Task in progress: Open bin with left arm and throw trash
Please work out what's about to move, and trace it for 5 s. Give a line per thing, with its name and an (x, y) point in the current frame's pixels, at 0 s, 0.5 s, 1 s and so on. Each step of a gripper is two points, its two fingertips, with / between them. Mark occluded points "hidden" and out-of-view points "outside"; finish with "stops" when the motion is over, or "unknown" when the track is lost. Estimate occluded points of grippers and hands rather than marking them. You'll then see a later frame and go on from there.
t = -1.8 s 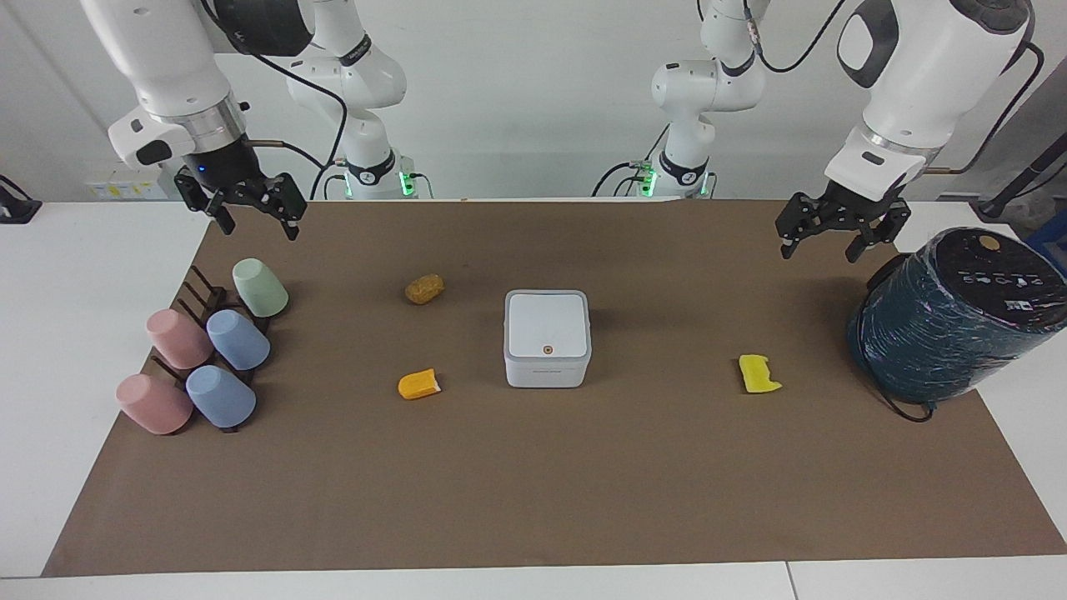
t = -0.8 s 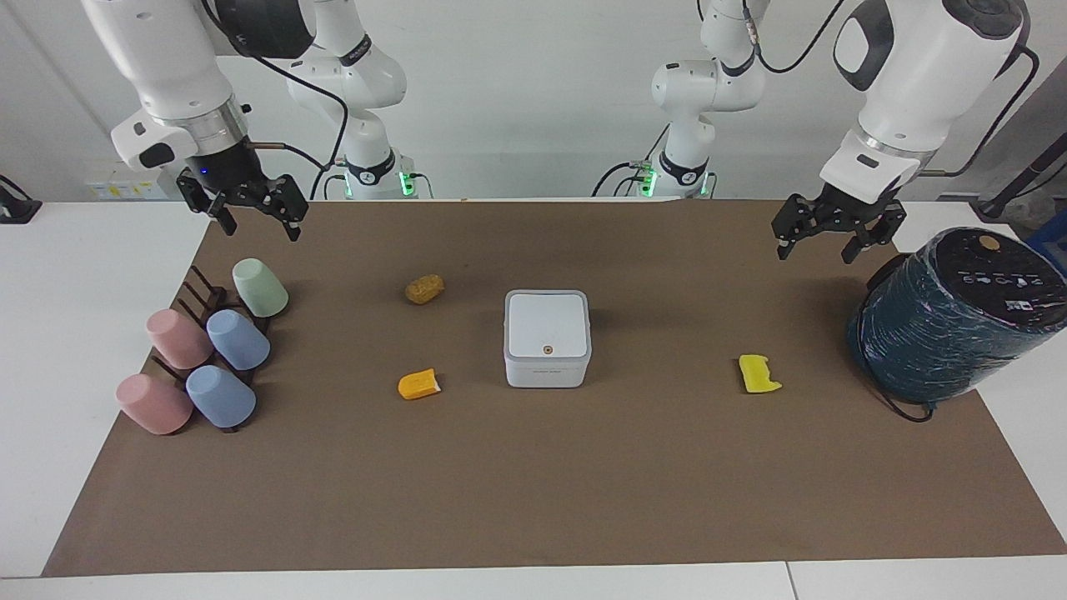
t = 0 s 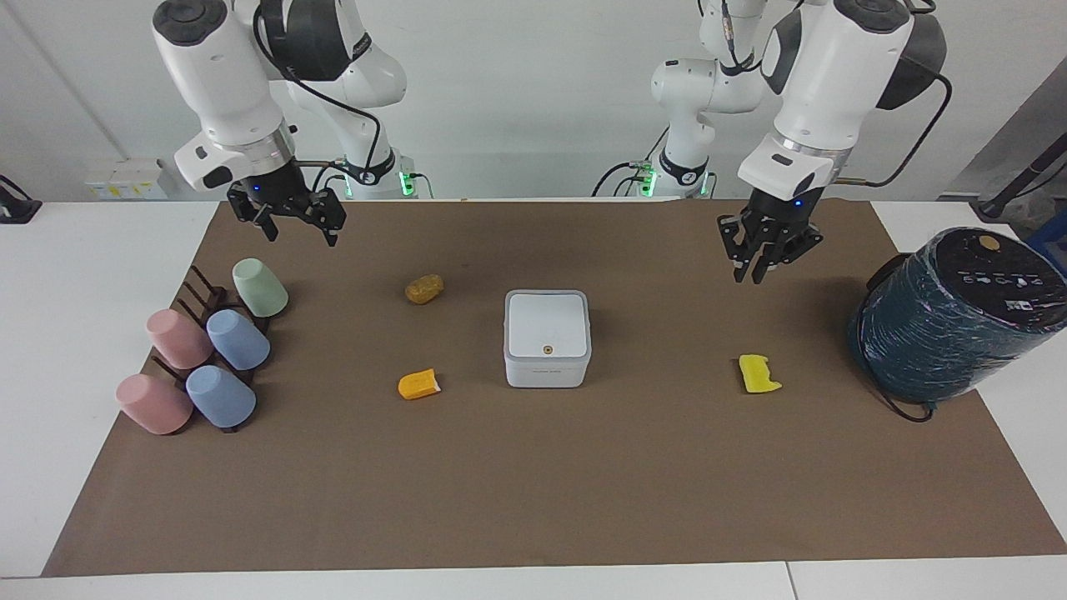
white bin lid: (547, 323) (547, 323) (547, 323) (547, 323) (547, 323) (547, 323) (547, 323) (547, 323) (547, 323) (547, 319) (547, 291)
brown nugget: (425, 288) (425, 288) (425, 288) (424, 289) (422, 291) (420, 293) (395, 296) (385, 302) (375, 309) (375, 315) (414, 318)
robot's left gripper: (683, 299)/(684, 299) (608, 332)/(609, 332) (583, 328)/(583, 328) (557, 353)/(558, 353) (551, 368)/(552, 369) (539, 363)/(540, 363) (540, 355)/(541, 355) (543, 351)/(543, 352) (542, 353)/(543, 353) (553, 347)/(554, 347) (652, 345)/(653, 345)
robot's right gripper: (308, 235)/(357, 242) (357, 259)/(399, 268) (404, 283)/(442, 295) (405, 284)/(439, 300) (413, 290)/(431, 299) (416, 295)/(432, 303) (380, 297)/(398, 306) (381, 303)/(399, 311) (369, 312)/(388, 320) (372, 317)/(392, 325) (407, 318)/(428, 324)

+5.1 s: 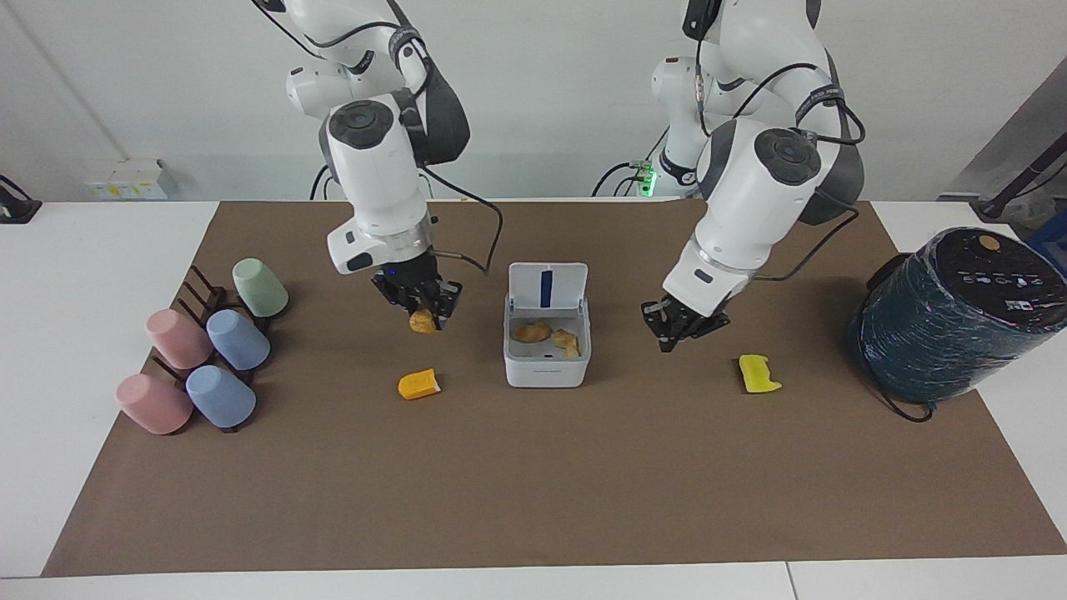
brown nugget: (423, 318) (502, 333) (538, 328) (542, 350) stops
yellow scrap: (759, 373) (759, 373) (759, 373) (760, 377) (760, 377) (760, 378) (755, 381) (703, 367) (610, 342) (563, 328) (560, 343)
robot's left gripper: (671, 350)/(672, 350) (740, 365)/(776, 366) (756, 376)/(809, 377) (747, 384)/(795, 384) (743, 381)/(789, 382) (748, 384)/(776, 385) (761, 388)/(762, 388) (711, 371)/(712, 371) (602, 342)/(603, 342) (551, 328)/(563, 328) (533, 326)/(579, 326)
robot's right gripper: (421, 321)/(443, 326) (495, 334)/(515, 341) (531, 328)/(555, 336) (508, 328)/(552, 344) (456, 351)/(497, 373) (415, 364)/(451, 390) (407, 361)/(439, 389) (405, 367)/(433, 393) (412, 378)/(425, 390) (409, 379)/(422, 391) (409, 369)/(423, 380)

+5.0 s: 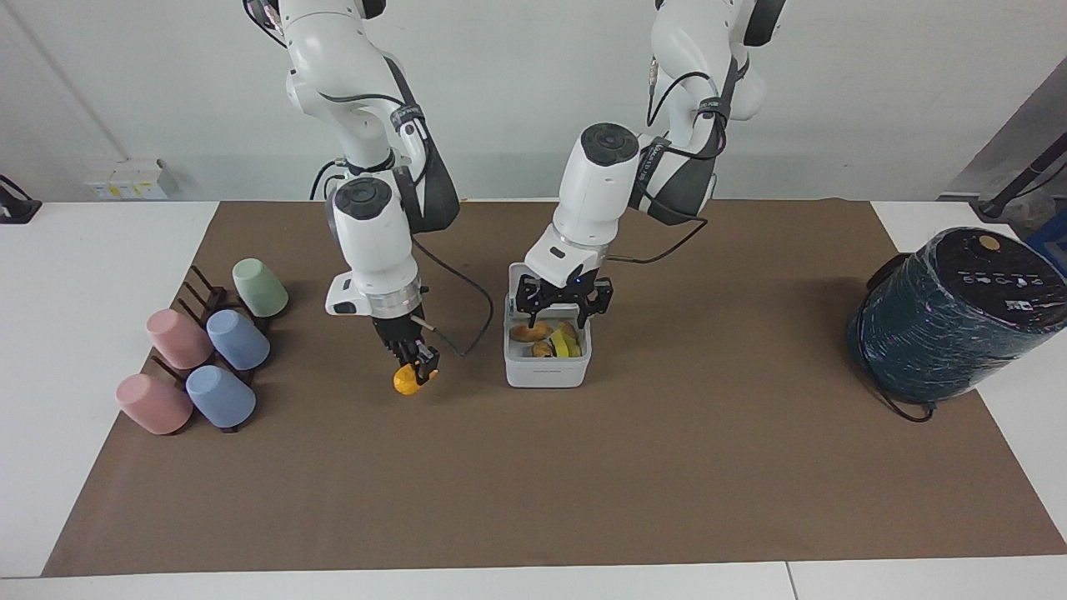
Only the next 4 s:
orange scrap: (410, 378) (442, 351) (488, 330) (525, 339) (539, 345) stops
robot's left gripper: (532, 326)/(577, 326) (622, 337)/(669, 334) (750, 335)/(800, 331) (773, 304)/(826, 302) stops
robot's right gripper: (408, 370)/(422, 382) (436, 344)/(452, 353) (484, 323)/(501, 331) (518, 319)/(539, 330) (498, 316)/(539, 335) (402, 300)/(446, 319) (295, 274)/(345, 290) (233, 249)/(291, 259) (244, 243)/(303, 251)

